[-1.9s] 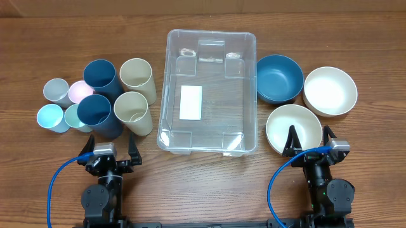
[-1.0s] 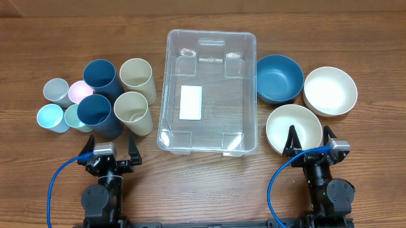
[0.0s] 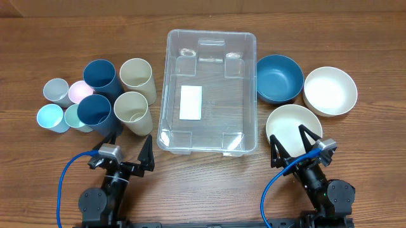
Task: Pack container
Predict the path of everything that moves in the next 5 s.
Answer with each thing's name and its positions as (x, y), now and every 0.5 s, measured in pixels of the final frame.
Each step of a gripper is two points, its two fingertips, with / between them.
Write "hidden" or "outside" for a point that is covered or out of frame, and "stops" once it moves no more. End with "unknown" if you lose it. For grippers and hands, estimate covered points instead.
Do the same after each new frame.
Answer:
cream bowl: (330, 91) (330, 91) (330, 91) (330, 91) (330, 91) (332, 93) (354, 71) (315, 70) (261, 75) (206, 80) (206, 80)
robot's left gripper: (116, 130)/(148, 135) (85, 125)/(125, 127) (29, 145)/(70, 126) (41, 148)/(79, 127) (53, 154)/(90, 134) (55, 155)/(92, 136) (58, 158)/(94, 140) (60, 160)/(96, 142) (64, 166)/(99, 148) stops
robot's right gripper: (272, 135)/(300, 126) (279, 135)/(308, 125) (291, 87)/(325, 86) (347, 82)/(371, 108) (339, 95)/(356, 118) (345, 113)/(346, 114) (362, 106)/(362, 106) (272, 58)/(272, 58) (231, 63)/(231, 63) (222, 55)/(240, 56) (320, 81)/(341, 97)

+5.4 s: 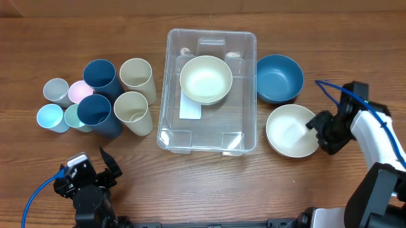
cream bowl: (206, 80) (206, 80) (206, 80) (206, 80) (206, 80) (206, 80) (206, 80) (206, 80) (206, 80) (206, 77) (207, 71)
cream bowl: (294, 130) (305, 122) (237, 86) (204, 77) (205, 77) (206, 77) (206, 77) (206, 77) (206, 77) (206, 75) (207, 68)
blue bowl: (280, 79) (277, 69) (277, 69) (277, 69) (276, 69) (275, 69) (284, 40) (246, 47) (205, 70) (207, 72) (207, 66)
robot's right gripper: (309, 132)/(322, 146) (320, 144)/(321, 144) (248, 67)/(248, 67) (221, 69)/(234, 69) (298, 37)/(314, 44) (292, 80)/(296, 83) (309, 75)/(309, 75) (247, 51)/(248, 51) (223, 74)/(235, 76) (204, 100)/(205, 100) (208, 96)/(209, 96)

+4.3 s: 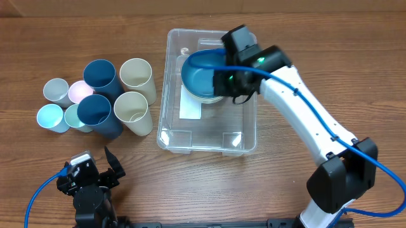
cream bowl: (206, 80) (207, 73) (207, 69) stops
cream bowl: (206, 77) (207, 71) (207, 66) stops
blue bowl: (207, 74) (207, 69) (207, 65) stops
robot's left gripper: (69, 163)/(104, 148) (69, 163)/(104, 148) (69, 163)/(104, 148) (69, 163)/(104, 148) (88, 157)/(123, 149) (58, 148)/(100, 136) (45, 84)/(93, 74) outside/(3, 96) (24, 132)/(39, 109) (38, 127)/(51, 113) (43, 137)/(54, 127)
robot's right gripper: (219, 89)/(219, 89) (206, 105)/(207, 105) (215, 92)/(216, 92) (256, 75)/(276, 78) (326, 67)/(351, 91) stops

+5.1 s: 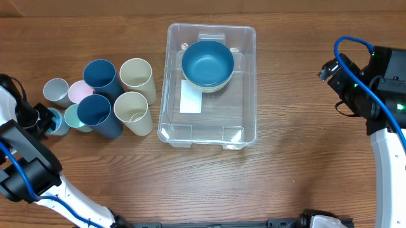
small light blue cup: (54, 122) (107, 100) (161, 79) (214, 75) (227, 91) (236, 101) stops
robot's left gripper: (48, 137)/(54, 132) (38, 137)/(38, 137) (95, 60)/(95, 60) (210, 77)/(211, 77) (219, 94)/(223, 96) (214, 74)/(228, 80) (75, 48)/(99, 39) (18, 101)/(36, 81) (43, 115)/(59, 97) (41, 109)/(55, 92) (51, 104)/(52, 103)

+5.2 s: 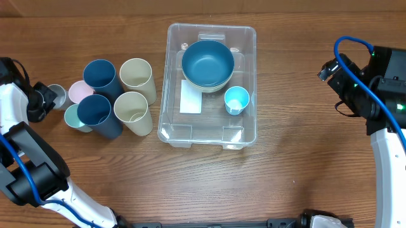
small grey cup: (57, 97) (27, 46) (183, 59) (237, 91) (237, 99) stops
small pink cup: (82, 94) (82, 94) hidden (82, 94) (82, 94) (82, 94) (82, 94) (82, 94) (81, 94) (101, 94) (153, 93)
robot's left gripper: (51, 107)/(51, 107) (18, 57)/(18, 57) (207, 60)/(207, 60) (228, 79)/(229, 81) (169, 40)/(205, 55) (13, 90)/(41, 67) (56, 104)/(75, 88) (71, 96)/(83, 89) (72, 101)/(80, 97) (61, 106)/(62, 105) (66, 47)/(66, 47)

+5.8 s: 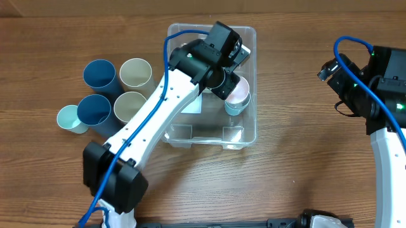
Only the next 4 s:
small mint green cup: (72, 119) (72, 119) (72, 119) (72, 119) (73, 120) (86, 92) (101, 57) (225, 89) (238, 95)
robot's left gripper: (225, 82)/(226, 82) (191, 74)/(207, 83) (14, 106)/(33, 88) (51, 141)/(61, 125) (63, 135)/(69, 126) (64, 133)/(64, 133) (82, 58)/(82, 58) (222, 79)/(222, 79) (227, 80)/(234, 87)

